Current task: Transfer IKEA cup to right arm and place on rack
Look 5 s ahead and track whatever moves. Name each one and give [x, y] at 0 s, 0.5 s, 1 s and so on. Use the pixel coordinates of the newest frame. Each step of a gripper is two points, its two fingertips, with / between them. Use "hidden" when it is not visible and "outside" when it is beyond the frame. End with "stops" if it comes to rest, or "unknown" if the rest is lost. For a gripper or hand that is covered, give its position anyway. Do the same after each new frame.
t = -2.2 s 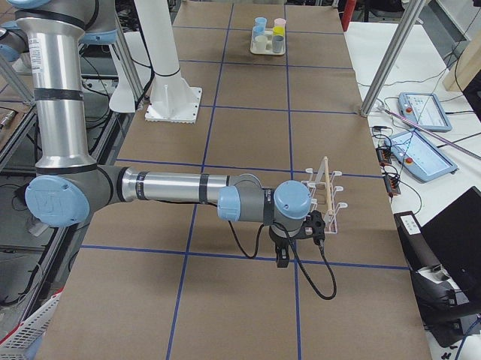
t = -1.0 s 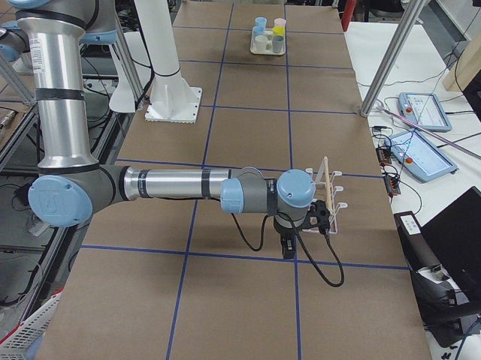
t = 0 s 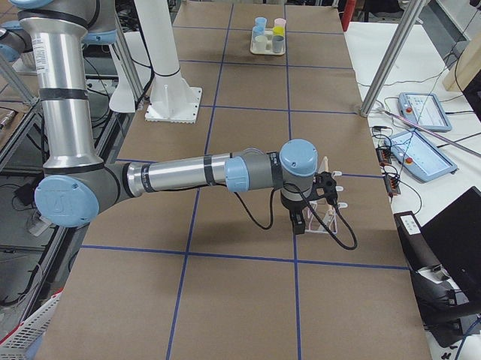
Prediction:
light blue cup: [261, 24] [261, 24] [261, 24] [261, 24] [261, 24] [261, 24] [261, 24] [262, 19] [263, 10] [265, 2] [272, 5]
robot's left gripper: outside/[265, 3] [260, 7]/[261, 12] [261, 11]/[261, 17] [261, 14]/[261, 20] [261, 16]/[260, 21] [261, 18]/[261, 21] [261, 20]/[261, 21] [263, 18]/[263, 18] [266, 8]/[266, 9] outside outside
robot's right gripper: [290, 203]/[296, 229] [290, 190]/[294, 216] [290, 185]/[295, 210] [291, 184]/[296, 209] [291, 184]/[296, 209] [291, 184]/[296, 209] [291, 184]/[296, 209] [292, 183]/[297, 208] [294, 179]/[299, 204] [295, 174]/[299, 199] [302, 150]/[304, 173]

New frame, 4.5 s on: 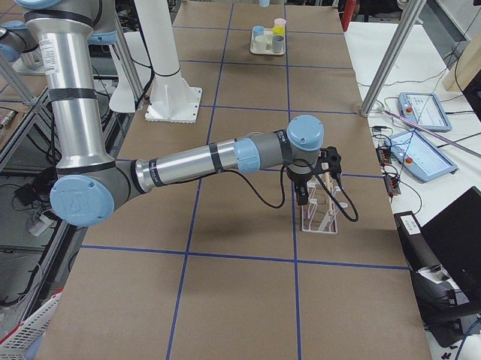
light blue cup: [265, 2] [271, 5] [278, 8] [284, 12] [288, 16] [292, 20] [291, 25] [286, 32] [282, 38] [278, 44] [277, 48]
robot's left gripper: outside outside outside [282, 11]/[282, 11] [289, 18]/[289, 18] [290, 21]/[290, 21] [285, 23]/[285, 23] [282, 29]/[282, 28] [276, 40]/[276, 39] [270, 46]/[271, 46] [271, 53]/[272, 53]
robot's right gripper: [295, 175]/[299, 199] [301, 152]/[303, 175] [302, 120]/[302, 140] [294, 99]/[292, 118] [288, 78]/[284, 97] [287, 63]/[282, 83] [284, 55]/[279, 74] [283, 48]/[277, 67] stops

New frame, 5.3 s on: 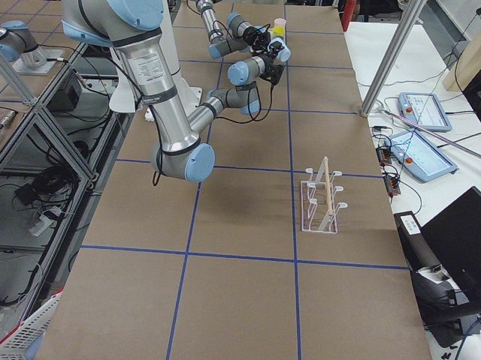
light blue cup: [280, 50] [278, 52] [276, 54] [275, 54] [274, 55] [274, 56] [274, 57] [276, 56] [286, 61] [308, 74] [330, 86]
robot's left gripper: [272, 54]/[272, 53] [270, 55]/[270, 55] [268, 57]/[268, 56] [266, 59]/[266, 58] [266, 59]/[266, 58] [266, 60]/[266, 59] [267, 61]/[267, 61] [265, 65]/[269, 57] [261, 68]/[271, 51] [261, 67]/[270, 50] [269, 59]/[275, 44]
robot's right gripper: [283, 47]/[276, 66] [284, 47]/[277, 65] [284, 48]/[277, 66] [284, 48]/[277, 66] [284, 49]/[277, 67] [284, 49]/[277, 67] [284, 49]/[277, 67] [284, 51]/[279, 64] [288, 51]/[283, 65] [308, 59]/[303, 73] [333, 74]/[330, 90]

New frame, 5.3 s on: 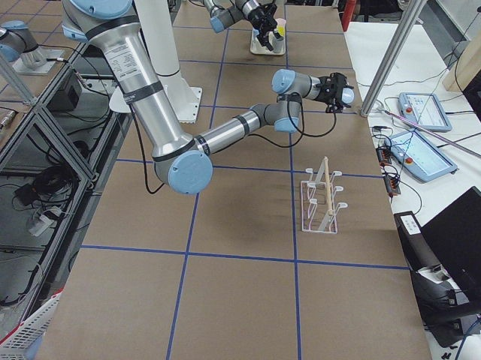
light blue cup: [344, 94] [349, 128] [354, 162] [358, 190] [353, 193] [349, 197] [347, 200] [346, 202] [344, 205] [343, 207] [342, 209]
robot's right gripper: [352, 90]/[350, 107] [367, 132]/[366, 148] [367, 170]/[366, 184] [372, 179]/[371, 192] [366, 181]/[366, 194] [361, 187]/[361, 199] [358, 190]/[358, 202] [356, 193]/[356, 206] [355, 194]/[355, 207] [354, 190]/[354, 207] [357, 168]/[358, 188]

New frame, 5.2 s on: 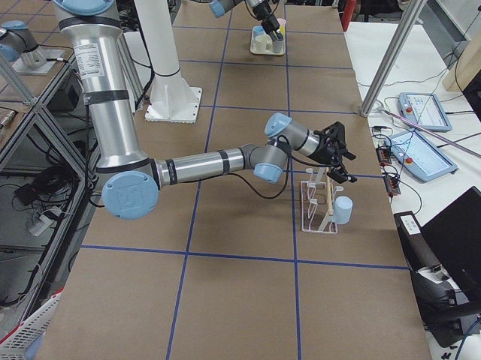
robot's left gripper: [276, 39]/[282, 37] [283, 25]/[287, 28] [281, 10]/[283, 15] [276, 4]/[276, 10] [273, 7]/[272, 13] [271, 11]/[272, 16] [273, 14]/[274, 20] [277, 14]/[277, 20] [281, 13]/[282, 19] stops
robot's right gripper: [353, 158]/[355, 178] [333, 119]/[331, 141] [317, 89]/[313, 111] [300, 71]/[294, 93] [289, 68]/[283, 89] [286, 69]/[281, 89] stops

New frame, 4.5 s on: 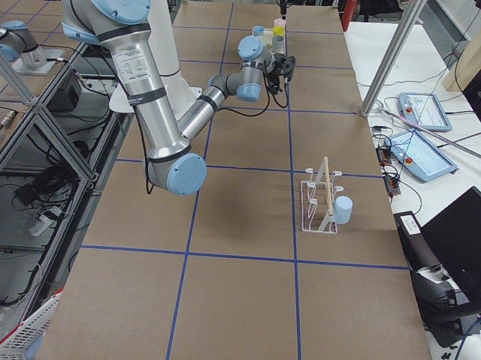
pink cup: [280, 25] [280, 25] [280, 25] [280, 25] [280, 25] [280, 24] [280, 23] [284, 13] [289, 3] [289, 8] [289, 13]
robot's left gripper: [282, 14]/[284, 20] [281, 15]/[282, 20] [281, 15]/[282, 20] [280, 16]/[281, 21] [279, 18]/[280, 22] [279, 20]/[279, 23] [280, 20]/[280, 20] [285, 5]/[285, 5] outside outside [285, 5]/[286, 5]

